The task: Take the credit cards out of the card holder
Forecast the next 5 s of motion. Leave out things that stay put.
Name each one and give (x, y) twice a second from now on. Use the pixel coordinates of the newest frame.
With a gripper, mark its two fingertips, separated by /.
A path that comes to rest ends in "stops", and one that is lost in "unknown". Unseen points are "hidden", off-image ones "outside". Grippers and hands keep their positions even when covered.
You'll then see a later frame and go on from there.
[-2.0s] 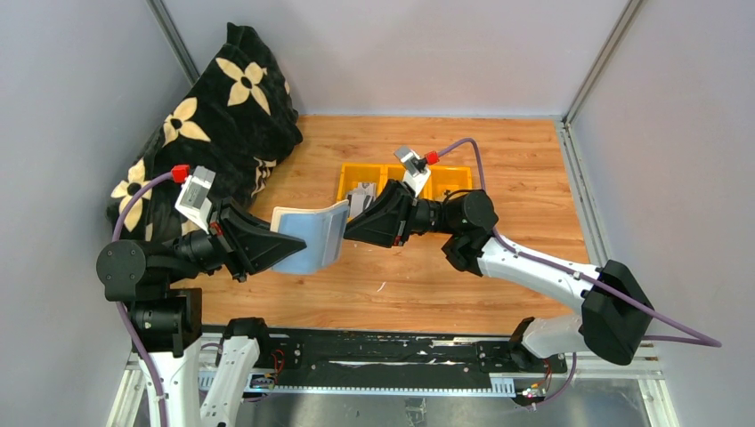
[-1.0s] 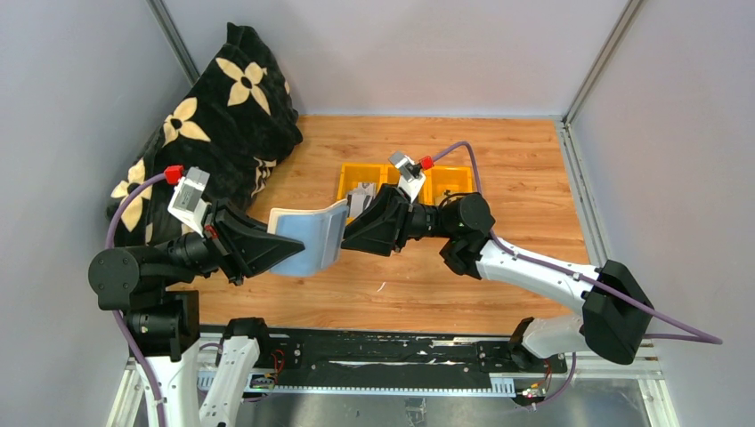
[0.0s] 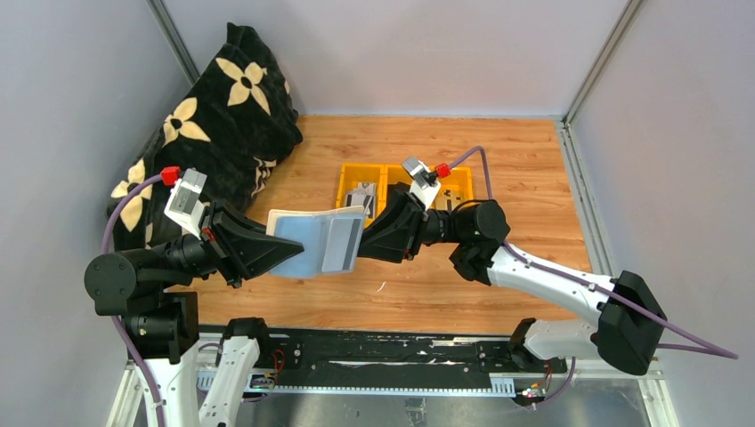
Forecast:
silver credit card: (341, 244) (341, 245) (340, 246) (340, 247) (340, 250) (340, 254) (338, 257) (338, 259) (338, 261) (337, 259) (334, 251)
robot's right gripper: (352, 252)/(349, 245) (362, 258)/(359, 254) (364, 267)/(359, 262) (357, 260)/(356, 259) (351, 259)/(345, 248) (349, 276)/(341, 258) (344, 281)/(339, 270) (346, 280)/(342, 273) (349, 284)/(344, 275) (350, 286)/(345, 276) (343, 274)/(341, 270)

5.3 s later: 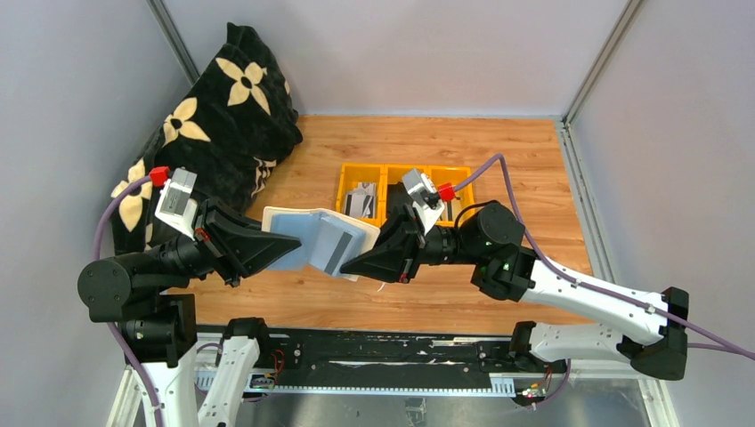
cream card holder with blue sleeves: (319, 242) (319, 241) (319, 240) (317, 247) (315, 242) (314, 238) (315, 240) (317, 241) (312, 240) (308, 236) (306, 231)
silver credit card: (333, 247) (335, 245) (337, 246) (336, 258) (334, 251) (331, 246) (328, 249) (325, 253) (308, 249) (301, 239) (299, 230)
robot's right gripper: (340, 266)/(339, 262) (334, 265)/(334, 260) (333, 253)/(334, 242) (353, 273)/(352, 260) (347, 269)/(347, 261) (350, 253)/(350, 251) (349, 249)/(352, 236) (331, 255)/(334, 236) (305, 245)/(307, 237) (326, 230)/(327, 229) (319, 227)/(321, 225)

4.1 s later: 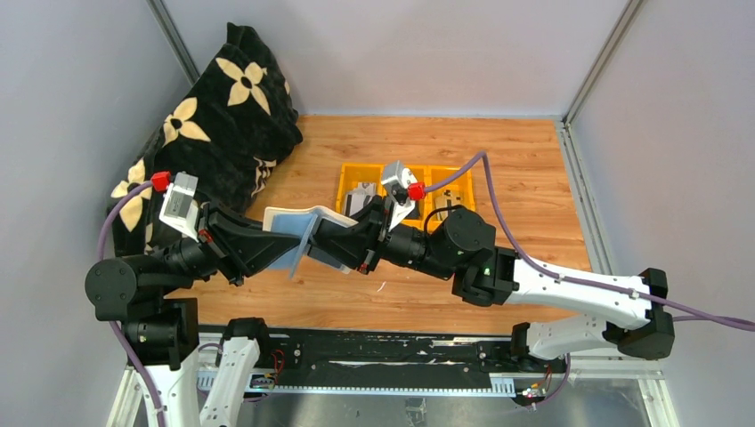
cream card holder with blue sleeves: (310, 239) (308, 235) (306, 230) (318, 241) (329, 249) (327, 244) (327, 239) (329, 234) (328, 233) stops
silver credit card: (303, 247) (301, 238) (299, 229) (304, 239) (308, 247) (307, 242) (307, 236) (309, 229) stops
robot's left gripper: (300, 236)/(300, 238) (300, 228)/(304, 249) (294, 229)/(302, 244) (304, 251)/(304, 255) (303, 245)/(304, 252) (303, 238)/(303, 244) (304, 236)/(304, 237) (306, 230)/(307, 231) (306, 232)/(307, 235) stops
robot's right gripper: (308, 239)/(309, 236) (328, 227)/(329, 226) (318, 231)/(319, 229) (334, 259)/(334, 257) (332, 262)/(331, 260) (330, 250)/(329, 249) (331, 246)/(330, 243) (340, 232)/(339, 229) (337, 232)/(337, 231) (338, 233)/(338, 233) (349, 229)/(345, 219)

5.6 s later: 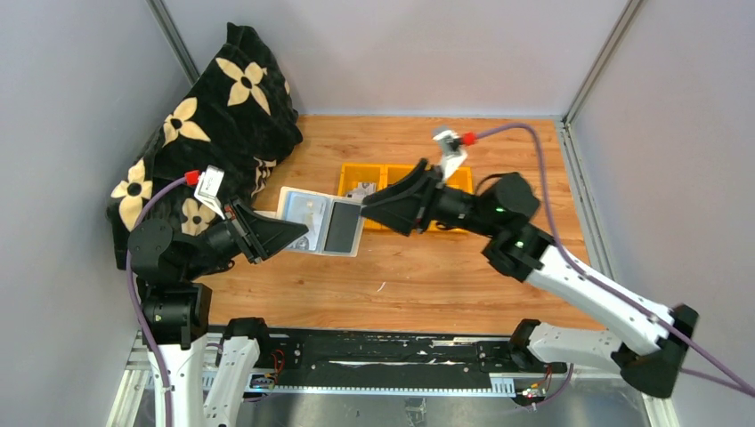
robot's right gripper: (362, 210)/(363, 201) (324, 236)/(325, 229) (317, 231)/(318, 224) (308, 228)/(308, 226) (311, 229)/(311, 229) (319, 232)/(319, 232) (320, 232)/(319, 224) (306, 218)/(308, 215) (310, 215)/(310, 215) (318, 221)/(318, 219) (304, 205)/(308, 202)

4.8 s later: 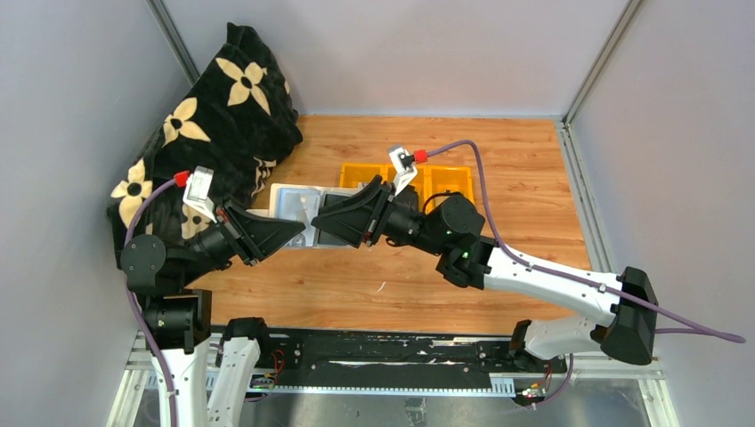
cream card holder with blue sleeves: (313, 217) (313, 218) (313, 220) (314, 221) (315, 222) (313, 221) (303, 223) (299, 224) (303, 229) stops
silver credit card: (297, 217) (296, 220) (295, 223) (297, 224) (298, 224) (296, 224) (292, 229) (290, 231) (292, 240) (296, 243) (303, 236)
robot's left gripper: (303, 224)/(304, 226) (300, 219)/(301, 221) (305, 230)/(306, 231) (307, 234)/(307, 235) (307, 231)/(307, 233) (306, 231)/(306, 233) (307, 235)/(307, 238) (308, 240)/(308, 242) stops
robot's right gripper: (313, 217)/(316, 210) (305, 199)/(305, 199) (315, 210)/(315, 210) (324, 210)/(324, 210) (315, 212)/(316, 206) (314, 217)/(314, 209) (307, 221)/(305, 214) (298, 221)/(299, 217) (306, 225)/(306, 225) (310, 226)/(310, 226) (319, 216)/(319, 216)

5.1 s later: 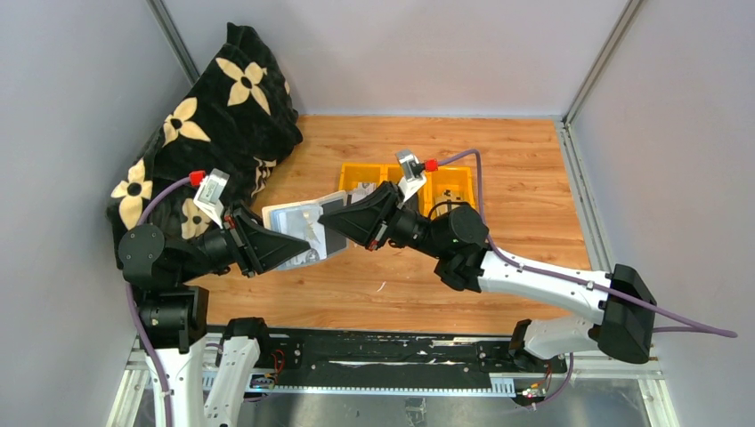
silver credit card: (304, 235) (307, 234) (309, 235) (327, 227) (363, 208) (381, 185) (359, 190) (363, 203) stops
robot's left gripper: (308, 241)/(309, 244) (307, 242)/(308, 244) (307, 241)/(308, 243) (307, 241)/(308, 242) (306, 240)/(307, 242) (306, 240)/(306, 242) (305, 239)/(306, 241) (305, 239)/(305, 241) (304, 238)/(304, 240) (300, 228)/(301, 230) (300, 228)/(300, 230)
robot's right gripper: (320, 216)/(320, 216) (324, 216)/(324, 216) (317, 238)/(316, 230) (330, 237)/(330, 237) (379, 205)/(379, 205) (385, 186)/(385, 186) (359, 188)/(359, 188) (351, 199)/(353, 199) (350, 179)/(368, 179) (375, 204)/(371, 195) (348, 232)/(335, 219)

